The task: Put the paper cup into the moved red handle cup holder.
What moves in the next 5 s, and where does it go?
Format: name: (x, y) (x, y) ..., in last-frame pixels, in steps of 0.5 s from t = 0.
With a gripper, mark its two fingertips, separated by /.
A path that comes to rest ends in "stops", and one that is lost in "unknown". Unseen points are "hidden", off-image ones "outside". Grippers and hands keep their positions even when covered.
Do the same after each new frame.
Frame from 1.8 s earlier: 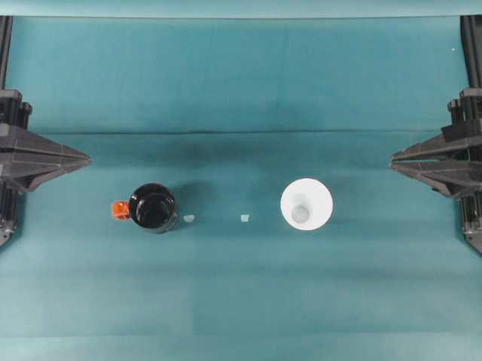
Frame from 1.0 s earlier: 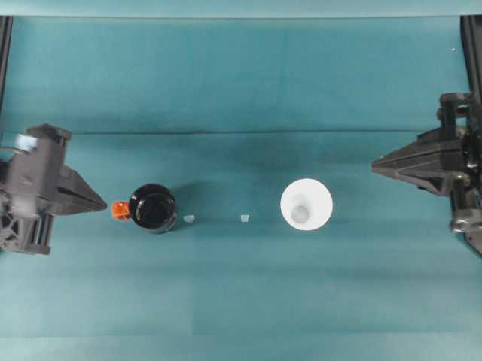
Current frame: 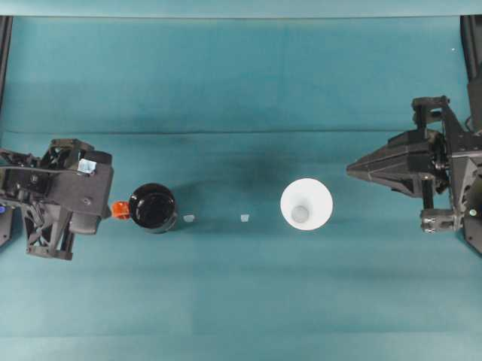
black cup holder with red handle: (149, 208) (149, 208) (149, 208) (149, 208) (149, 208) (149, 208) (149, 208) (150, 208) (165, 206) (198, 203) (231, 200)
robot's left gripper: (112, 214)/(112, 215) (116, 197)/(113, 213) (131, 187)/(123, 235) (137, 190)/(131, 236) (131, 190)/(125, 236) (129, 191)/(123, 236) (131, 191)/(126, 235) (133, 202)/(130, 221) (137, 205)/(136, 217) (189, 190)/(187, 203) (216, 192)/(213, 205)

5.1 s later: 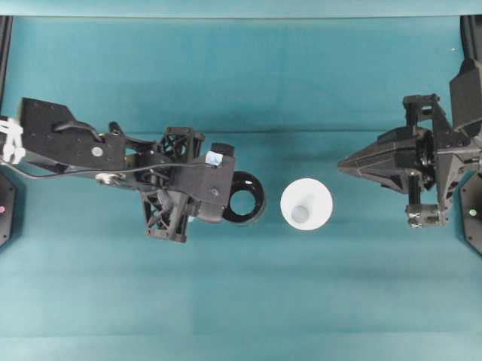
black cup holder with red handle: (237, 199) (236, 209) (238, 215) (241, 214) (241, 211) (240, 203) (240, 197) stops
robot's left gripper: (216, 193)/(213, 206) (215, 207)/(212, 219) (217, 210)/(214, 222) (223, 208)/(220, 220) (222, 207)/(219, 219) (220, 197)/(217, 216) (221, 184)/(214, 228) (198, 162)/(191, 213) (159, 159)/(150, 211) (156, 160)/(147, 212) (152, 163)/(143, 214)
robot's right gripper: (343, 164)/(343, 164) (342, 165)/(342, 164) (341, 167)/(341, 166) (341, 167)/(341, 167) (341, 168)/(342, 168) (341, 168)/(341, 168) (341, 168)/(341, 168) (339, 159)/(340, 156) (311, 189)/(337, 151) (304, 197)/(333, 160) (315, 193)/(350, 163)

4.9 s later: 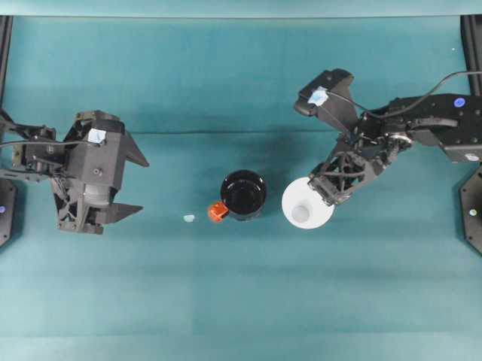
white paper cup: (308, 203) (303, 199) (298, 195) (293, 190) (266, 162) (252, 158) (249, 169) (245, 181) (243, 186) (246, 187) (247, 185)
robot's left gripper: (151, 163)/(143, 214) (154, 164)/(146, 215) (155, 165)/(147, 215) (160, 164)/(152, 214) stops
robot's right gripper: (313, 193)/(347, 161) (309, 199)/(345, 172) (311, 192)/(329, 180) (300, 184)/(300, 184) (287, 160)/(287, 160) (254, 147)/(254, 147) (256, 167)/(256, 167) (254, 174)/(254, 174) (248, 178)/(250, 177) (214, 188)/(248, 163) (202, 168)/(237, 138)

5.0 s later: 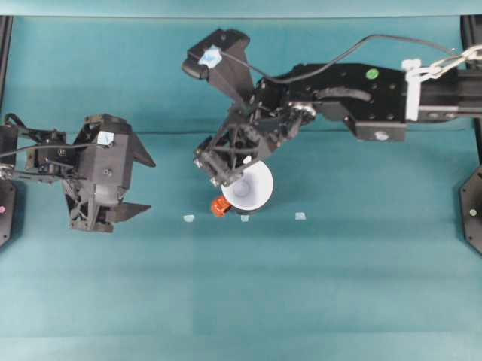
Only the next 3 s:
robot's right gripper: (202, 167)/(237, 137) (205, 165)/(240, 131) (220, 175)/(251, 135) (254, 186)/(276, 138) (283, 190)/(296, 141) (290, 189)/(299, 138) (294, 193)/(302, 144)

